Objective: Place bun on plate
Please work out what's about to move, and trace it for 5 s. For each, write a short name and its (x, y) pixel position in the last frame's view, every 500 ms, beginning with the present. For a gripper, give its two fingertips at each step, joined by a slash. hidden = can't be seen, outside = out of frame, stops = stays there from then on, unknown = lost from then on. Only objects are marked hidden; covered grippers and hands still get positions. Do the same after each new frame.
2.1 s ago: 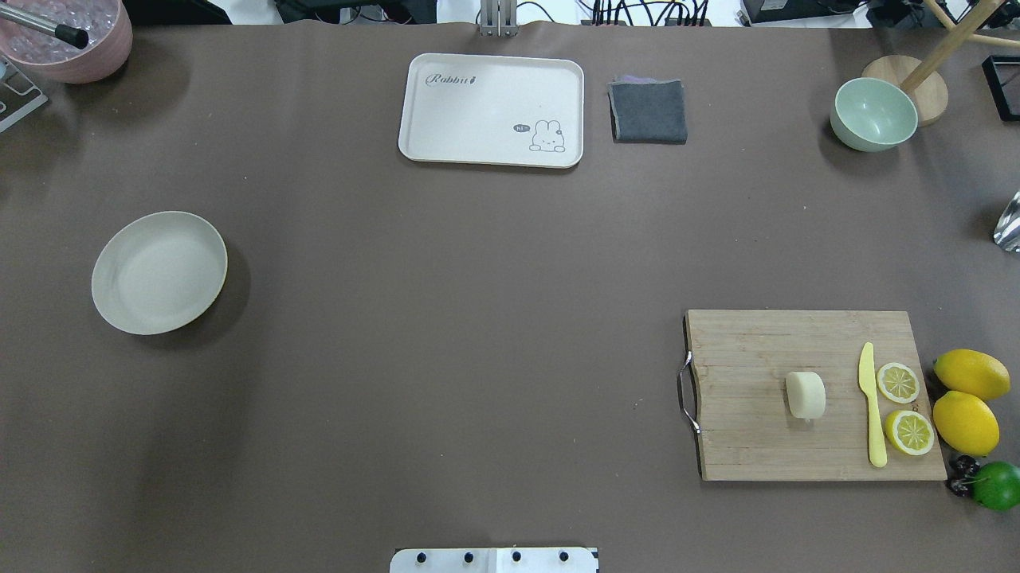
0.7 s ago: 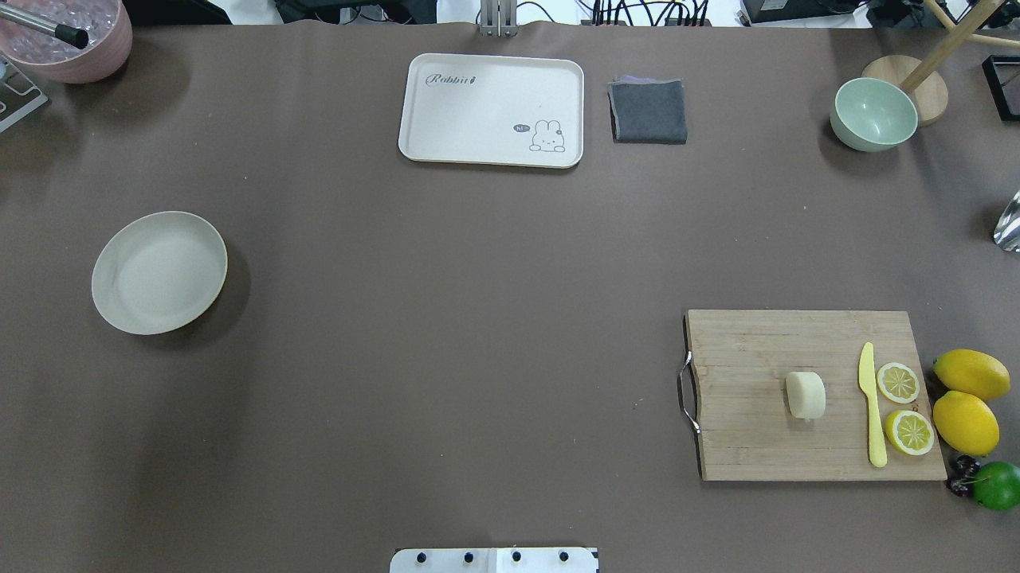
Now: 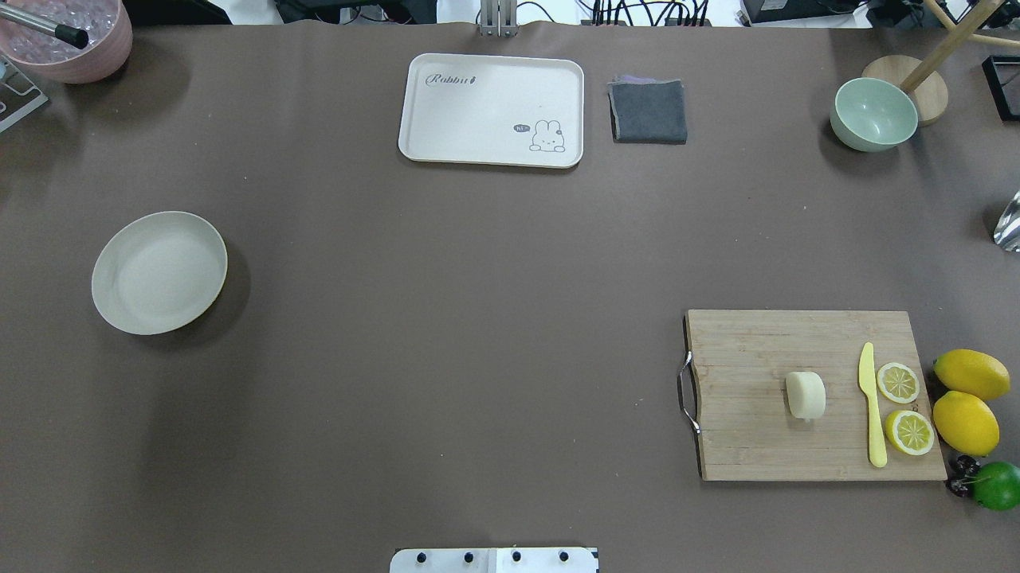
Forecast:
round cream plate: (159, 272) (159, 272) (159, 272) (159, 272) (159, 272) (160, 273) (164, 292) (223, 267) (360, 257) (457, 300) (489, 317)
robot's left gripper: outside outside outside (23, 184)/(71, 200) (87, 227)/(130, 241) (97, 253)/(129, 265) (117, 275)/(121, 276) (169, 246)/(171, 246) (298, 254)/(300, 254) (395, 301)/(397, 301) (419, 309)/(432, 308)
robot's right gripper: outside outside outside (968, 230)/outside (919, 243)/(982, 242) stops

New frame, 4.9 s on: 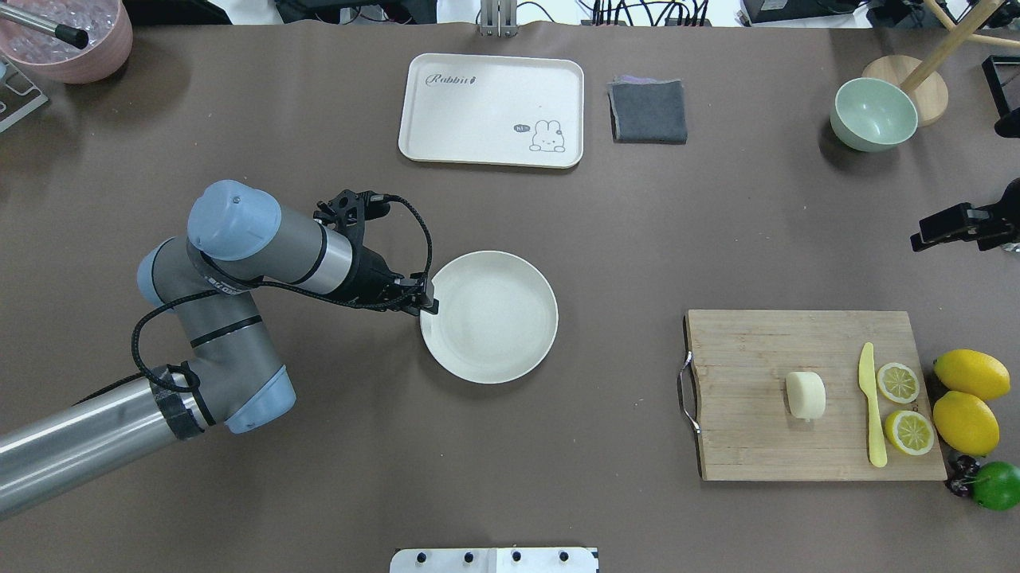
white bun: (805, 395) (805, 395) (805, 395) (805, 395) (805, 395) (805, 395) (805, 395) (805, 395) (754, 373) (654, 342) (565, 315)
robot's left gripper: (420, 310)/(427, 309) (379, 271)/(425, 262) (242, 174)/(289, 163) (78, 90)/(132, 90) outside/(43, 71) outside outside outside outside outside outside
robot's right gripper: (916, 243)/(978, 243) (862, 247)/(924, 251) (781, 293)/(842, 301) (768, 346)/(829, 353) (770, 385)/(831, 387) (780, 394)/(840, 393) (783, 394)/(828, 393) (793, 395)/(806, 395) (753, 376)/(764, 376) (638, 336)/(650, 337) (535, 306)/(547, 309)

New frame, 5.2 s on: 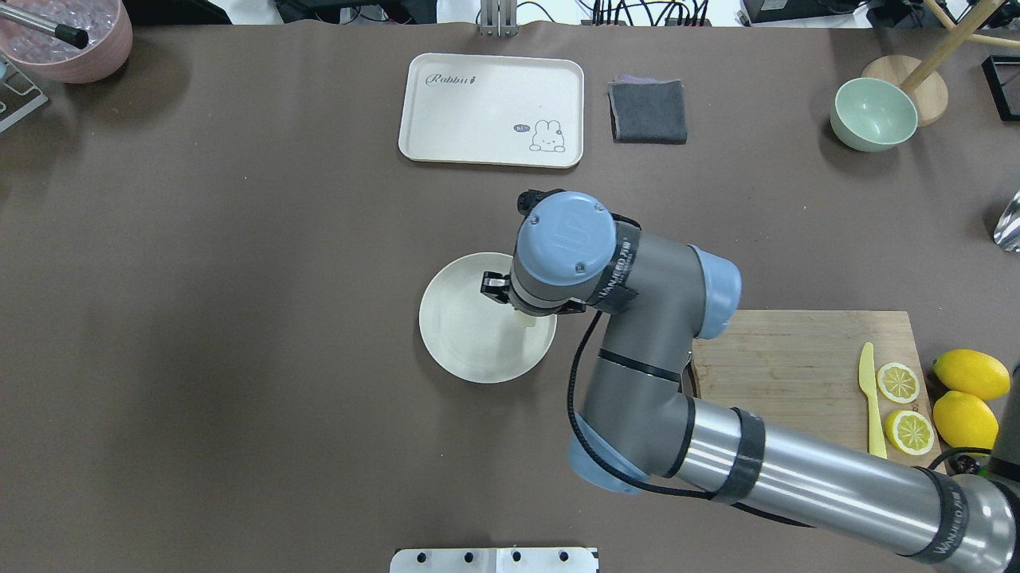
white bun: (532, 306) (503, 309) stops
robot's right gripper: (503, 301)/(519, 304) (464, 305)/(517, 316) (456, 299)/(515, 311) (479, 256)/(539, 268) (584, 194)/(646, 202) (755, 153)/(817, 152) (968, 181)/outside outside outside outside outside

